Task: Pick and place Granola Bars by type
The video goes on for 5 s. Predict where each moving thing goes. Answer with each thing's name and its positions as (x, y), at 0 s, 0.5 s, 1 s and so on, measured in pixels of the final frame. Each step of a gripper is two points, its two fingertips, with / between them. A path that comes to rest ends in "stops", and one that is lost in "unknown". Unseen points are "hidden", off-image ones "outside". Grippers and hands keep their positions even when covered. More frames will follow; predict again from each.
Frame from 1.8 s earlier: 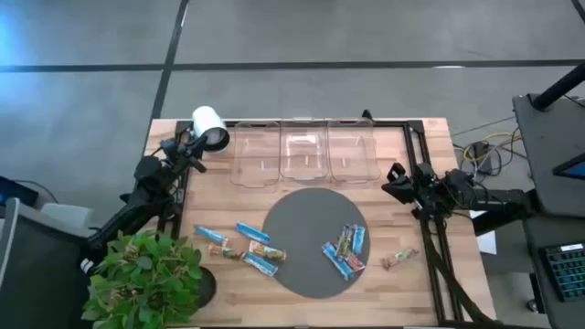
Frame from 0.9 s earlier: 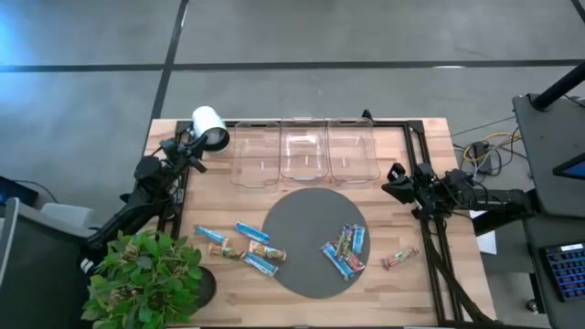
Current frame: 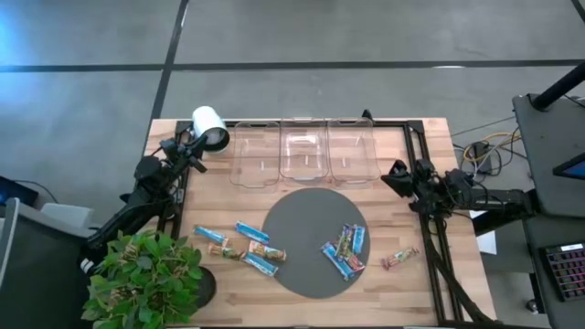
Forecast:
red-ended granola bar: (399, 258) (399, 258) (399, 258) (399, 258) (399, 258) hidden hidden hidden (390, 238) (384, 195) (373, 167)
robot's right gripper: (381, 177)/(381, 177) (384, 178)/(384, 178) (377, 196)/(377, 196) (388, 222)/(388, 222) (416, 252)/(415, 252) (401, 271)/(398, 259) (403, 265)/(397, 248) (401, 258)/(396, 245) (395, 253)/(395, 248) (375, 192)/(378, 191) (366, 153)/(370, 153)

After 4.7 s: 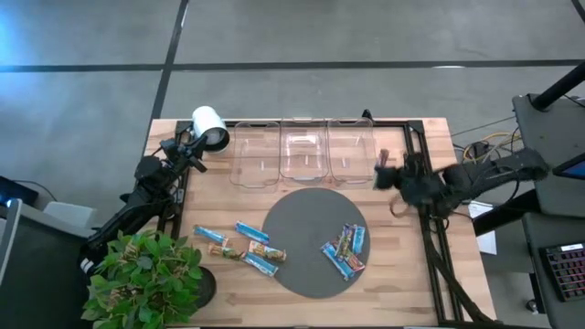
red-ended granola bar: (380, 167) (369, 167) (357, 166) (346, 165) stops
robot's left gripper: (208, 138)/(208, 138) (208, 138)/(208, 138) (208, 138)/(208, 138) (205, 134)/(205, 134) (220, 136)/(220, 136) (251, 169)/(251, 169) (243, 217)/(243, 217) (243, 231)/(243, 231) (256, 227)/(256, 227) (262, 232)/(262, 234) (255, 236)/(254, 238)
robot's right gripper: (376, 167)/(379, 166) (361, 150)/(365, 150) (347, 150)/(355, 149) (352, 148)/(362, 144) (347, 167)/(355, 163) (349, 171)/(356, 165) (349, 171)/(356, 165) (350, 172)/(357, 165) (354, 176)/(361, 169) stops

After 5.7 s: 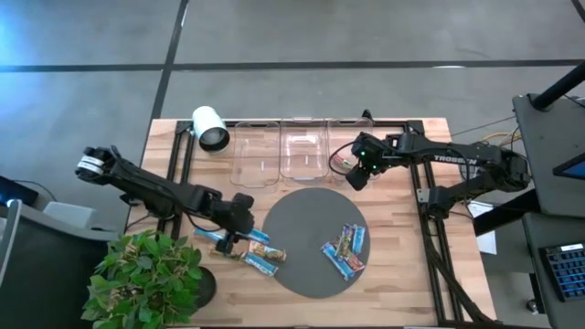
blue granola bar: (252, 232) (252, 232) (253, 233) (258, 228) (257, 191) (256, 154) (258, 167) stops
green potted plant: (148, 280) (148, 280) (148, 280) (148, 280) (148, 280) (148, 280) (148, 280) (148, 280) (148, 280) (160, 277) (159, 280)
robot's left gripper: (253, 229)/(249, 239) (252, 225)/(249, 234) (254, 228)/(251, 236) (258, 231)/(258, 236) (266, 177)/(269, 176) (255, 156)/(260, 156) (258, 162)/(263, 164) (257, 219)/(256, 227) (241, 243)/(239, 251) (233, 249)/(231, 257) (233, 251)/(230, 259)
robot's right gripper: (354, 173)/(361, 167) (354, 173)/(361, 167) (354, 174)/(361, 167) (353, 169)/(360, 163) (355, 157)/(362, 154) (355, 156)/(363, 153) (358, 167)/(365, 162) (358, 190)/(362, 182) stops

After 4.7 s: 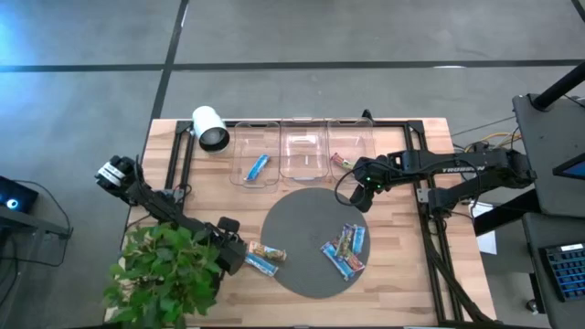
orange-brown granola bar: hidden hidden hidden hidden hidden hidden hidden hidden (250, 223) (268, 193) (286, 164)
green potted plant: (165, 276) (155, 282) (153, 283) (153, 283) (144, 289) (150, 286) stops
robot's left gripper: (232, 251)/(230, 259) (233, 252)/(232, 261) (236, 245)/(236, 253) (232, 253)/(230, 261) (233, 246)/(232, 256) (233, 247)/(230, 259) (230, 244)/(228, 255) (235, 247)/(234, 254) (275, 211)/(278, 215) (306, 141)/(310, 141) (297, 136)/(302, 140)
robot's right gripper: (355, 192)/(360, 184) (355, 191)/(360, 183) (355, 191)/(360, 183) (358, 193)/(363, 185) (358, 193)/(364, 186) (358, 192)/(364, 185) (358, 192)/(364, 185) (357, 189)/(363, 182) (361, 167)/(369, 163) (364, 161)/(372, 158) (366, 168)/(375, 163)

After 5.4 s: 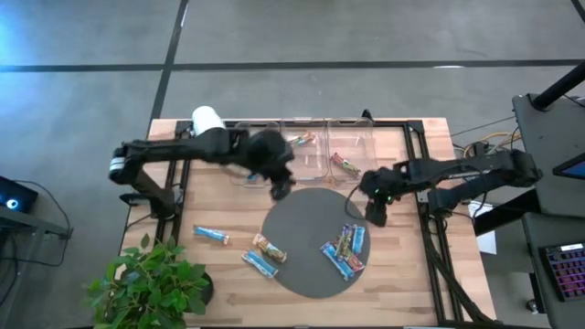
blue-ended nut granola bar: (345, 241) (345, 241) (345, 241) hidden hidden hidden (259, 143) (260, 160) (260, 174) stops
robot's left gripper: (291, 175)/(294, 182) (271, 208)/(274, 214) (269, 213)/(273, 219) (269, 212)/(272, 218) (269, 213)/(272, 219) (267, 208)/(271, 214) (250, 188)/(255, 194) (248, 194)/(252, 200) (239, 204)/(243, 210) (248, 210)/(251, 218) (270, 232)/(267, 239)
robot's right gripper: (366, 210)/(369, 201) (357, 233)/(352, 223) (350, 242)/(340, 231) (349, 242)/(341, 233) (336, 222)/(335, 219) (319, 152)/(321, 150) (269, 155)/(271, 154) (257, 158)/(262, 156) (276, 155)/(281, 144) (312, 169)/(315, 156) (339, 193)/(344, 181)

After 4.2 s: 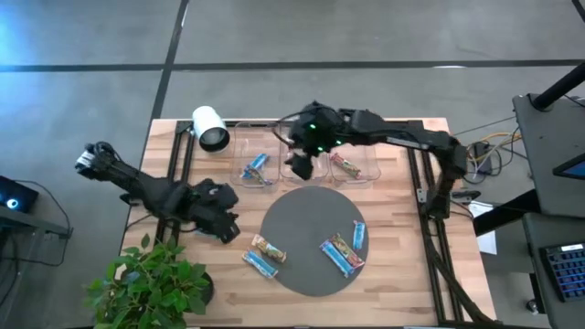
golden granola bar: (269, 249) (269, 249) (269, 249) (269, 249) hidden hidden hidden (269, 249) (269, 249) (272, 243) (283, 220)
robot's left gripper: (234, 207)/(238, 214) (261, 220)/(260, 228) (275, 245)/(271, 253) (278, 237)/(275, 245) (283, 237)/(284, 245) (285, 246)/(288, 256) (277, 247)/(275, 261) (272, 245)/(268, 258) (273, 245)/(269, 258) (271, 243)/(271, 252) (277, 230)/(281, 236)
robot's right gripper: (287, 161)/(291, 148) (328, 180)/(331, 167) (342, 197)/(346, 185) (342, 198)/(347, 186) (343, 199)/(347, 187) (344, 200)/(346, 187) (344, 200)/(346, 186) (346, 201)/(348, 187) (346, 201)/(348, 188) (345, 195)/(349, 182) (372, 144)/(382, 136)

